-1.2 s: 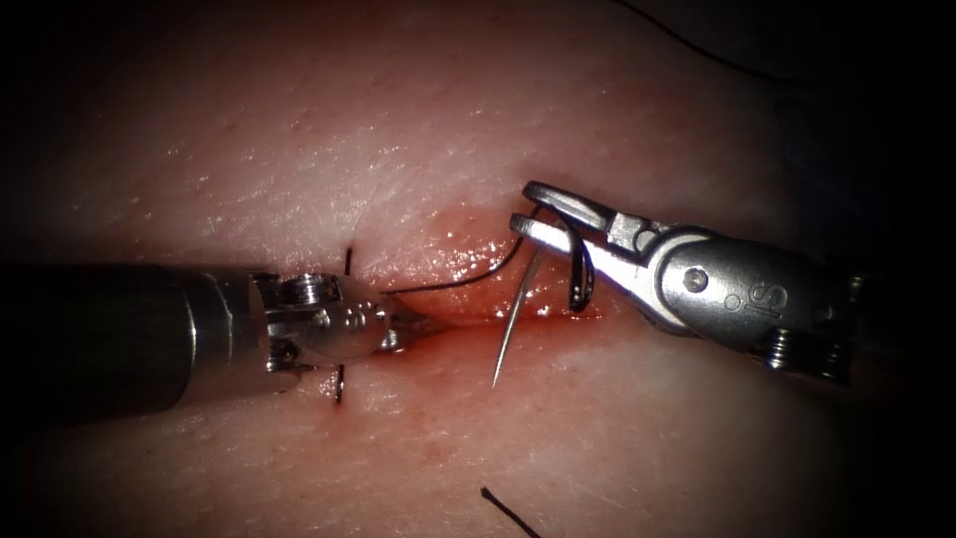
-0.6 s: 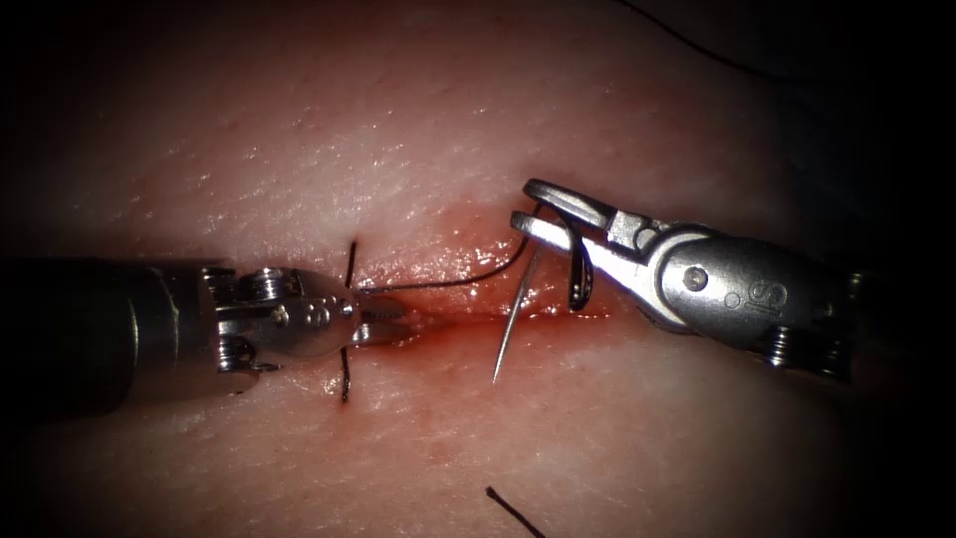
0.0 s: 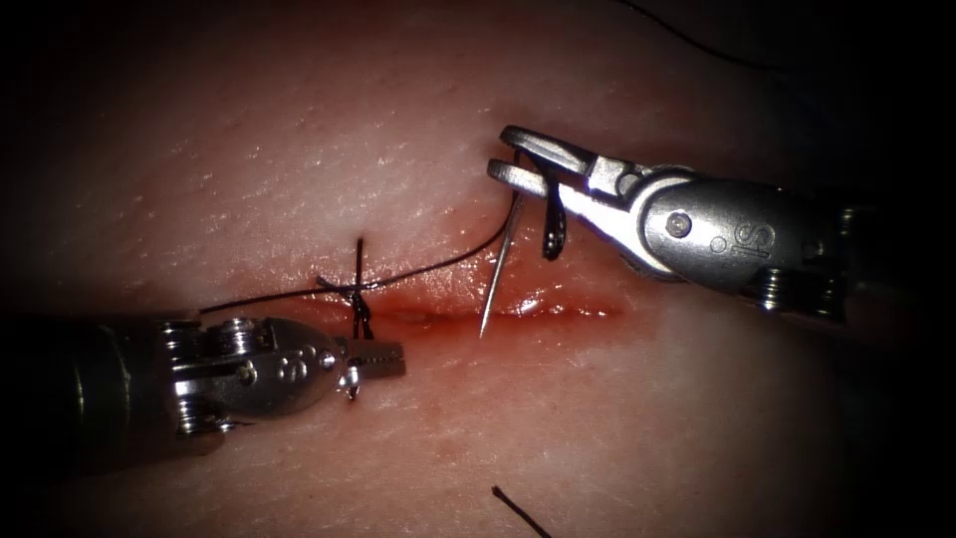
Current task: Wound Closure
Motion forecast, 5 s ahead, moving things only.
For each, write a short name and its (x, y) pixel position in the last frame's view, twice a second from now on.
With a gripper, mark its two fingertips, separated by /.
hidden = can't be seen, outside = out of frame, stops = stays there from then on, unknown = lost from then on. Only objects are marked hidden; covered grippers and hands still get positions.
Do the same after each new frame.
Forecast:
curved suture needle: (523, 226) (494, 172) (478, 181) (462, 190) (448, 203) (441, 262) (424, 330) (439, 349) (458, 325) (476, 294) (462, 247)
black suture thread: (438, 262) (402, 253) (396, 257) (391, 261) (385, 267) (393, 269) (391, 280) (397, 278) (403, 258) (408, 235) (382, 233)
left gripper: (402, 350)/(405, 368) (420, 371)/(423, 389) (422, 376)/(425, 394) (424, 382)/(427, 400) (426, 387)/(429, 405) (423, 387)/(426, 405) (417, 386)/(420, 405) (413, 387)/(415, 406) (422, 376)/(424, 396) (435, 363)/(436, 383) (430, 364)/(431, 383)
right gripper: (490, 167)/(503, 133) (459, 115)/(471, 82) (440, 124)/(451, 91) (422, 133)/(432, 100) (406, 145)/(415, 113) (398, 198)/(405, 169) (382, 261)/(389, 237) (397, 283)/(408, 259) (412, 264)/(423, 238) (424, 236)/(435, 209) (415, 195)/(425, 168)

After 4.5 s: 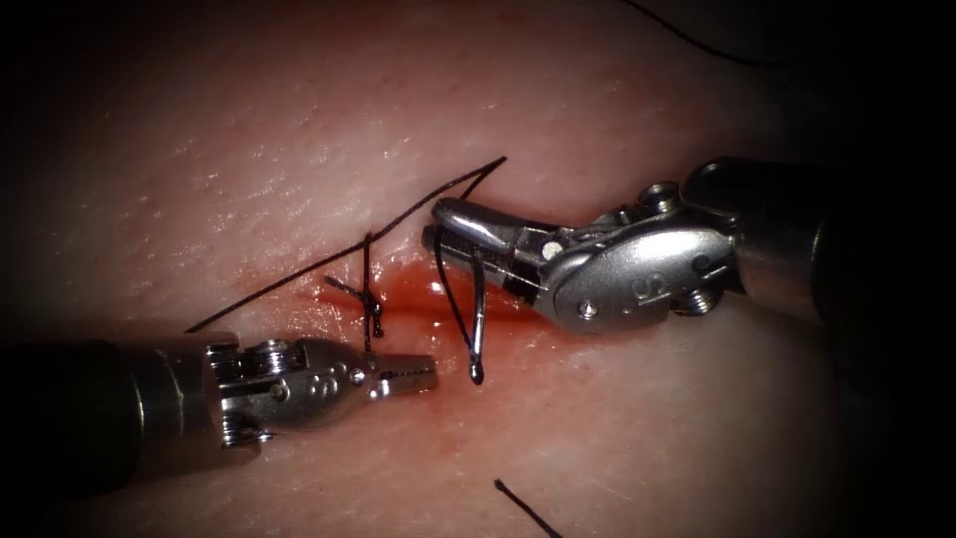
curved suture needle: (476, 294) (462, 247) (447, 199) (432, 195) (424, 212) (422, 258) (418, 285) (422, 294) (422, 295) (422, 287) (421, 273)
black suture thread: (408, 235) (382, 233) (356, 232) (360, 211) (374, 186) (377, 185) (382, 195) (387, 199) (382, 201) (377, 199) (374, 195)
left gripper: (435, 363)/(436, 383) (430, 364)/(431, 383) (425, 365)/(427, 384) (422, 367)/(424, 385) (421, 370)/(422, 388) (418, 372)/(419, 390) (416, 374)/(417, 392) (414, 374)/(416, 392) (412, 371)/(414, 390) stops
right gripper: (424, 236)/(435, 209) (415, 195)/(425, 168) (407, 155)/(416, 126) (391, 133)/(401, 108) (381, 135)/(391, 115) (382, 194)/(391, 178) (382, 232)/(392, 217) (387, 237)/(398, 217) (408, 221)/(424, 167) (416, 195)/(431, 138) (406, 173)/(413, 150)

